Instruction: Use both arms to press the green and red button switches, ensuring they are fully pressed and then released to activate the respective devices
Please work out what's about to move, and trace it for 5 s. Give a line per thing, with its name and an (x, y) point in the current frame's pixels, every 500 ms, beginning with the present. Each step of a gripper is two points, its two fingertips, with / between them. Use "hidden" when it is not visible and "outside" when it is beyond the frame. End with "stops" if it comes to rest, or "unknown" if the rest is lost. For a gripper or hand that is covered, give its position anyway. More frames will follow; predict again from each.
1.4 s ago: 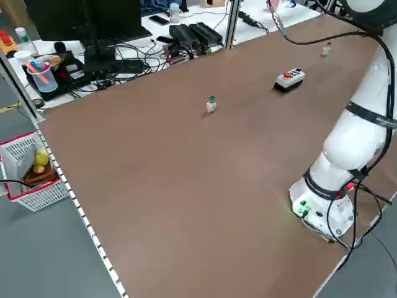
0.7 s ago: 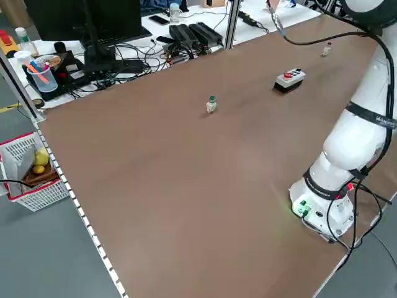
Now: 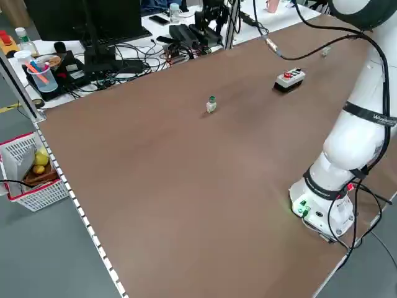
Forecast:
left gripper: (204, 31)/(218, 33) (207, 48)/(216, 50) (209, 66)/(215, 67) (212, 83)/(214, 84) (211, 88)/(213, 89) (211, 94)/(213, 94) (211, 96)/(213, 96) (212, 98)/(213, 98) stops
right gripper: outside outside outside (334, 29)/(336, 29) (332, 34)/(334, 35) (330, 39)/(332, 40) (329, 42)/(331, 43) stops

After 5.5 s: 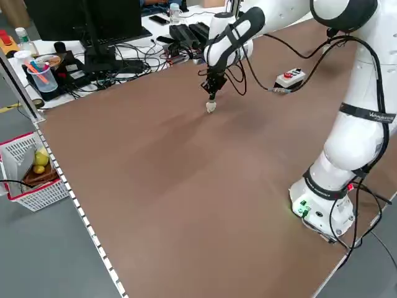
left gripper: (211, 100)/(213, 100) (210, 99)/(212, 99) (212, 100)/(214, 100) (212, 95)/(214, 95) (211, 78)/(215, 78) (209, 47)/(219, 48) (205, 32)/(220, 30) (202, 17)/(221, 12) outside outside outside
right gripper: (328, 44)/(330, 45) (328, 44)/(330, 45) (328, 44)/(330, 45) (329, 44)/(330, 45) (329, 44)/(331, 45) (329, 45)/(331, 45) (329, 43)/(331, 44) (329, 42)/(331, 43) (331, 35)/(334, 36) (334, 28)/(336, 28) (336, 21)/(338, 21)

